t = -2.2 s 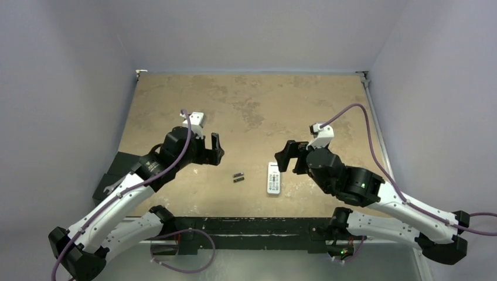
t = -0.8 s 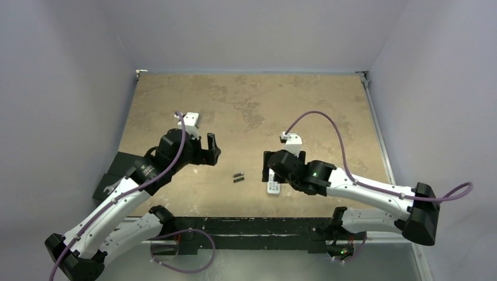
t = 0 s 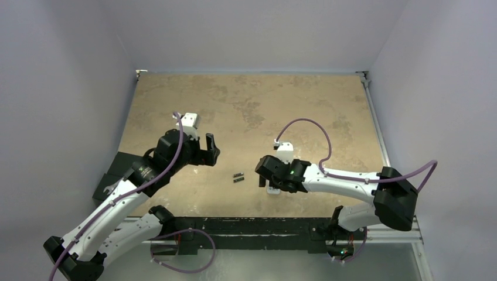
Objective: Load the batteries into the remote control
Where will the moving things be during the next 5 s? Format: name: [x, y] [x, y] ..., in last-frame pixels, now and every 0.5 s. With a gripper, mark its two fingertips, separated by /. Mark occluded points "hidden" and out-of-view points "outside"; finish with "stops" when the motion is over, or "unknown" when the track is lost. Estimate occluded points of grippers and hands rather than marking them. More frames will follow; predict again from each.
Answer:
white remote control: [273, 178] [273, 178] [273, 178] [273, 178] [273, 178] hidden hidden [247, 178] [243, 186] stops
robot's left gripper: [197, 147]/[219, 150] [197, 147]/[219, 150] [197, 147]/[219, 150] [197, 147]/[219, 150] [197, 147]/[219, 150] [197, 147]/[219, 151] [213, 158]/[232, 162] [224, 170]/[240, 173] [231, 177]/[241, 179] [233, 182]/[240, 184] [234, 184]/[237, 185]
robot's right gripper: [265, 179]/[287, 180] [265, 182]/[285, 183] [265, 184]/[283, 184] [267, 184]/[281, 185] [268, 184]/[280, 185] [266, 183]/[278, 182] [255, 183]/[267, 179] [246, 190]/[256, 182] [243, 196]/[250, 185] [245, 200]/[250, 187] [246, 201]/[250, 188]

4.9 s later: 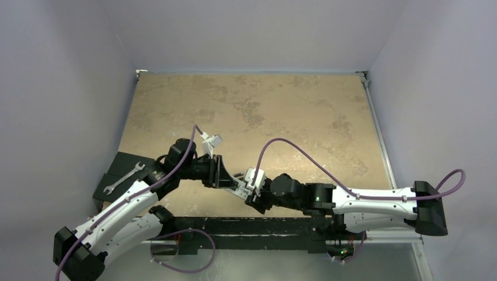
white remote control: [240, 189] [240, 189] [240, 187] [241, 184] [240, 182] [242, 180] [244, 177] [245, 176] [245, 175] [247, 174] [250, 172]
robot's left gripper: [234, 184]/[237, 185] [235, 184]/[237, 184] [235, 183]/[237, 183] [236, 180]/[237, 179] [236, 181]/[237, 179] [236, 180]/[237, 178] [234, 175]/[235, 173] stops
robot's right gripper: [245, 201]/[251, 188] [246, 201]/[251, 188] [247, 201]/[252, 186] [242, 198]/[250, 177] [243, 190]/[249, 167] [245, 192]/[248, 170] [243, 195]/[245, 176] [245, 186]/[248, 172] [245, 180]/[248, 171] [247, 178]/[248, 173] [253, 179]/[255, 174]

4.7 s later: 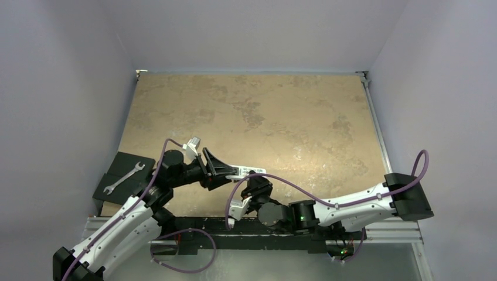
white remote control: [248, 174] [251, 172] [253, 172] [252, 176] [252, 181] [245, 185] [241, 185] [240, 185] [238, 180] [236, 174] [236, 170]
robot's left gripper: [232, 178]/[235, 170] [226, 177]/[235, 167] [220, 167]/[234, 165] [220, 165]/[235, 167] [225, 168]/[236, 176] [231, 176]/[236, 187] [233, 180]/[235, 190] [235, 183]/[235, 185] [234, 178]/[235, 180] [232, 171]/[233, 172] [231, 167]/[232, 168]
robot's right gripper: [249, 177]/[250, 173] [252, 180]/[254, 175] [259, 176]/[261, 171] [256, 176]/[259, 171] [254, 185]/[255, 181] [249, 191]/[249, 188] [244, 189]/[243, 187] [244, 190]/[243, 187] [246, 185]/[245, 179] [255, 176]/[261, 165] [256, 181]/[261, 173]

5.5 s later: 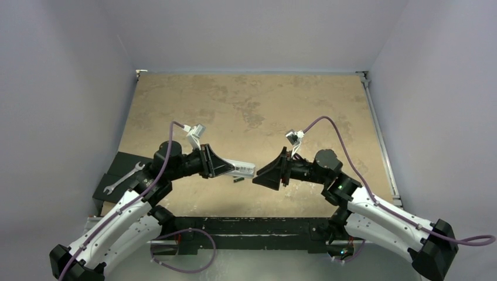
robot's right gripper: [254, 179]/[257, 173] [251, 172]/[256, 167] [252, 172]/[257, 167] [251, 173]/[256, 169] [249, 174]/[254, 170] [249, 171]/[255, 168] [249, 172]/[254, 168] [247, 173]/[254, 170] stops

